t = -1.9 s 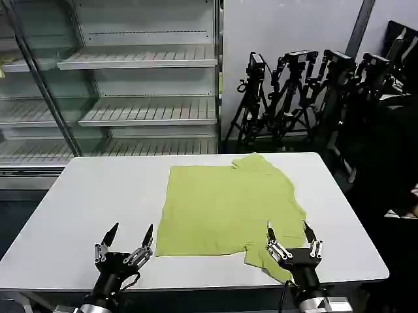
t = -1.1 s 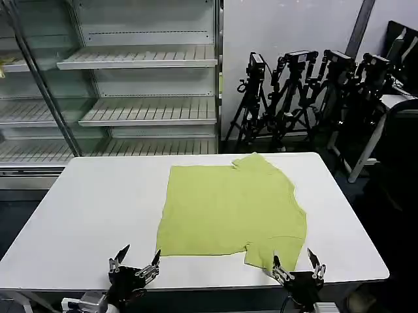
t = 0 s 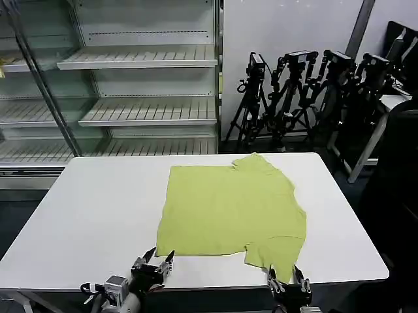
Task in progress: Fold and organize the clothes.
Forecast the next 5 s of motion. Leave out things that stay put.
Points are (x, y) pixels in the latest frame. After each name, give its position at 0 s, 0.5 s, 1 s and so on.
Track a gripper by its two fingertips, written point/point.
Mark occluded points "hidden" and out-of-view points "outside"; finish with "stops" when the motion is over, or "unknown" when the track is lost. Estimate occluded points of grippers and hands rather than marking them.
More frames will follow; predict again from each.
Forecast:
lime green T-shirt: (233, 213) (233, 214) (233, 215) (233, 213) (233, 207) (233, 205) (233, 204) (233, 203) (234, 203) stops
robot's left gripper: (165, 251)/(166, 251) (166, 251)/(166, 251) (159, 247)/(159, 247) (159, 239)/(159, 239) (162, 231)/(163, 231) (165, 221)/(165, 221) (169, 213)/(169, 214) (158, 209)/(180, 214) (153, 218)/(176, 221) (165, 226)/(166, 226) (167, 228)/(168, 228)
robot's right gripper: (279, 267)/(279, 267) (277, 269)/(277, 269) (286, 259)/(286, 259) (296, 236)/(296, 236) (293, 222)/(293, 222) (284, 209)/(284, 209) (278, 201)/(278, 201) (263, 204)/(286, 200) (277, 209)/(301, 206) (295, 227)/(312, 226) (303, 230)/(303, 230)

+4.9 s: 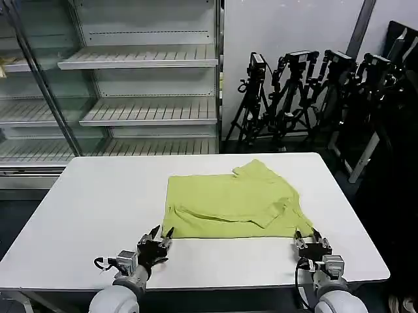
lime green T-shirt: (236, 205) (238, 207) (240, 216) (240, 223) (240, 231) stops
robot's left gripper: (167, 227)/(168, 228) (169, 231)/(171, 232) (166, 239)/(168, 239) (163, 253)/(166, 254) (144, 246)/(170, 251) (138, 230)/(164, 234) (143, 211)/(167, 214) (156, 194)/(177, 197) (173, 194)/(173, 194) (173, 199)/(173, 199) (174, 196)/(175, 196)
robot's right gripper: (304, 230)/(304, 230) (305, 233)/(305, 233) (310, 241)/(310, 241) (300, 255)/(326, 253) (309, 245)/(340, 243) (307, 218)/(338, 216) (278, 189)/(303, 187) (260, 176)/(281, 174) (255, 175)/(268, 174) (260, 177)/(260, 177) (259, 176)/(259, 176)

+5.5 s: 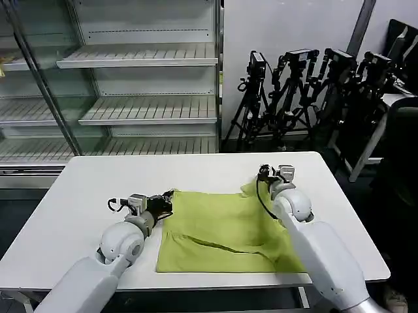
lime green T-shirt: (240, 230) (242, 235) (243, 239) (245, 243) (246, 245) (246, 245) (246, 245) (247, 245) (242, 244) (227, 242) (212, 240)
robot's left gripper: (173, 191)/(174, 191) (171, 195)/(171, 195) (169, 206)/(170, 207) (170, 225)/(170, 226) (156, 226)/(178, 236) (158, 228)/(181, 233) (170, 232)/(190, 232) (182, 233)/(183, 233) (177, 234)/(177, 234) (127, 216)/(128, 216) (150, 209)/(151, 209)
robot's right gripper: (263, 162)/(263, 162) (279, 168)/(279, 168) (299, 189)/(299, 189) (307, 216)/(307, 216) (299, 230)/(325, 230) (303, 233)/(331, 233) (305, 241)/(333, 243) (303, 244)/(332, 246) (304, 243)/(332, 245) (302, 240)/(331, 242) (304, 244)/(333, 246)

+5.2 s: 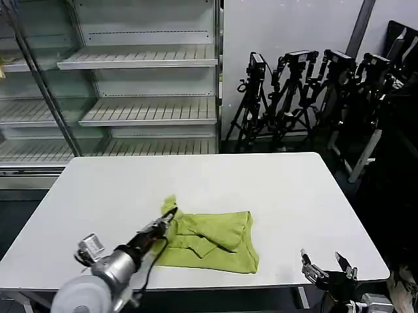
lime green T-shirt: (206, 239) (209, 240) (212, 241) (214, 241) (214, 241) (214, 241) (216, 242) (220, 242) (208, 239) (153, 223) (105, 207)
robot's left gripper: (171, 209)/(171, 209) (207, 211)/(207, 211) (213, 217)/(231, 210) (208, 213)/(229, 208) (161, 225)/(181, 221) (164, 230)/(181, 224) (187, 230)/(194, 227) (195, 231)/(196, 230) (192, 226)/(193, 226) (138, 207)/(139, 207) (98, 188)/(99, 188)
robot's right gripper: (303, 247)/(332, 248) (301, 249)/(329, 250) (301, 247)/(329, 248) (297, 244)/(325, 244) (295, 240)/(322, 241) (299, 240)/(327, 242) (306, 242)/(334, 244) (308, 242)/(336, 244) (307, 241)/(336, 243) (304, 234)/(332, 237) (297, 228)/(324, 230)

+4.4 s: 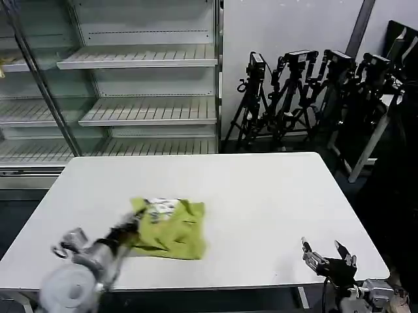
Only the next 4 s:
lime green T-shirt: (167, 228) (98, 203) (133, 223) (181, 216) (208, 212) (217, 216) stops
robot's left gripper: (157, 214)/(157, 213) (94, 183)/(95, 183) (156, 222)/(157, 222) (212, 215)/(212, 215) (230, 193)/(253, 195) (206, 180)/(228, 180) (142, 195)/(167, 195) (124, 202)/(152, 203) (126, 204)/(154, 205)
robot's right gripper: (304, 237)/(332, 239) (297, 228)/(325, 230) (301, 229)/(329, 233) (301, 234)/(330, 237) (301, 233)/(331, 235) (295, 222)/(325, 222) (291, 215)/(321, 213) (290, 212)/(321, 211) (299, 212)/(332, 212)

